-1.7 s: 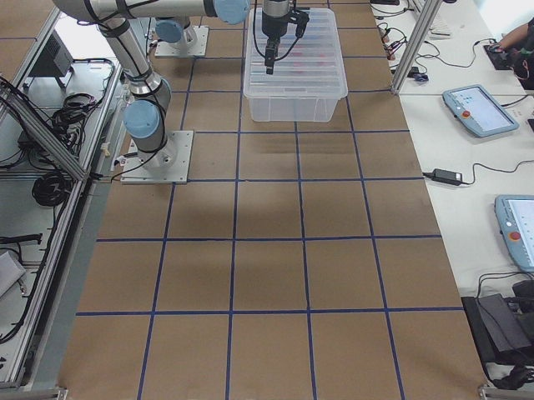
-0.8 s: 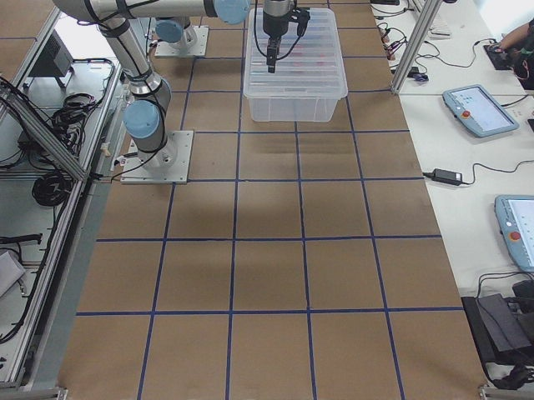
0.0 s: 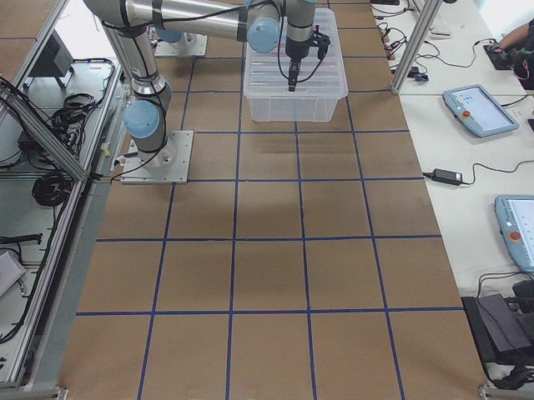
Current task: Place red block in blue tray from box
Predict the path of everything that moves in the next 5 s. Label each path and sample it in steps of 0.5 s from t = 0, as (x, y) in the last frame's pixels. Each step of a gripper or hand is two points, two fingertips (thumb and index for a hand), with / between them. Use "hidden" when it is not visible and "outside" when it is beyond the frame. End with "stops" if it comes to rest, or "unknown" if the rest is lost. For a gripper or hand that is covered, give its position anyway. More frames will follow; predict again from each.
clear plastic box lid: (295, 51) (295, 51) (295, 51) (295, 53) (295, 57) (295, 61) (295, 67) (295, 74) (295, 79) stops
human hand: (496, 50)/(490, 47) (502, 38)/(497, 34) (508, 27)/(505, 21) (513, 21)/(511, 14) (518, 20)/(517, 14) (523, 20)/(522, 14) (516, 28)/(513, 24) (509, 35)/(503, 33) (508, 39)/(501, 37) (523, 30)/(521, 23) (522, 21)/(519, 16)
robot's left gripper: outside outside outside outside outside outside outside outside outside (298, 1)/(298, 10) (297, 11)/(298, 21)
robot's right gripper: (295, 74)/(292, 91) (298, 86)/(295, 102) (299, 91)/(297, 107) (300, 94)/(297, 110) (303, 99)/(300, 115) (304, 107)/(302, 123) (305, 115)/(304, 132) (304, 123)/(305, 142) (304, 128)/(305, 147) stops

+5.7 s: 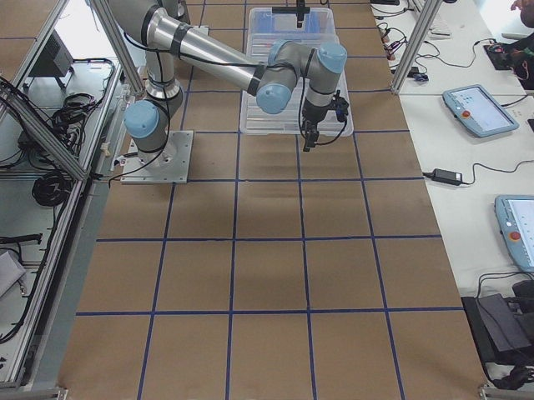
human hand: (517, 10)/(511, 7) (507, 29)/(501, 27) (501, 42)/(494, 40) (501, 42)/(494, 41) (501, 42)/(494, 41) (501, 42)/(494, 41) (501, 42)/(494, 41) (501, 42)/(494, 40) (501, 42)/(494, 38) (502, 34)/(494, 29) (502, 22)/(494, 18)
robot's left gripper: (299, 16)/(299, 26) (299, 18)/(300, 28) (301, 18)/(302, 29) (301, 28)/(302, 39) (300, 37)/(300, 48) (300, 43)/(300, 54) (301, 46)/(300, 54) (301, 44)/(301, 48) (304, 21)/(304, 25) outside outside
robot's right gripper: (304, 132)/(306, 151) (304, 132)/(306, 151) (304, 132)/(306, 151) (303, 134)/(306, 152) (304, 132)/(307, 150) (306, 119)/(308, 137) (300, 112)/(303, 130) (298, 112)/(301, 131) stops

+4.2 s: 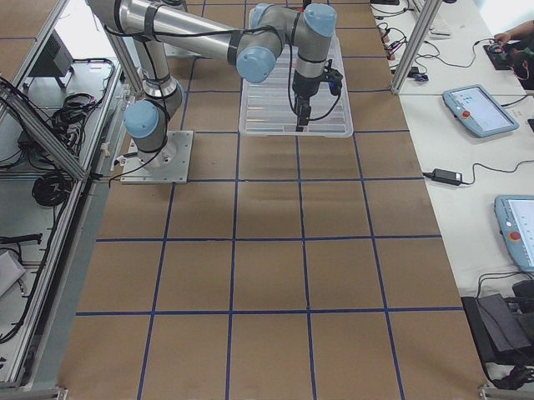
human hand: (501, 42)/(494, 38) (502, 30)/(494, 26) (502, 18)/(495, 14) (502, 6)/(495, 2) (490, 10)/(482, 9) (484, 15)/(475, 17) (491, 25)/(485, 22) (499, 35)/(495, 28) (499, 42)/(495, 37) (498, 48)/(491, 46) (497, 49)/(491, 47)
robot's left gripper: (304, 11)/(304, 15) outside outside outside (293, 10)/(292, 13) (297, 4)/(295, 10) outside outside outside stops
robot's right gripper: (297, 113)/(299, 131) (295, 113)/(298, 131) (295, 113)/(297, 132) (294, 113)/(296, 132) (294, 114)/(296, 132) (295, 115)/(297, 134) (294, 123)/(295, 142) (290, 137)/(291, 157) (290, 142)/(292, 162) (292, 137)/(292, 158) (293, 129)/(292, 148)

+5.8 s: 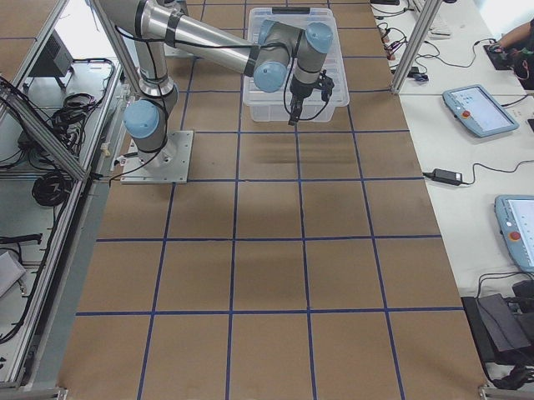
robot's right gripper: (293, 106)/(291, 124) (292, 100)/(290, 118) (291, 98)/(290, 116) (291, 95)/(290, 113) (292, 81)/(291, 99) (282, 62)/(278, 78) (278, 57)/(274, 73) stops

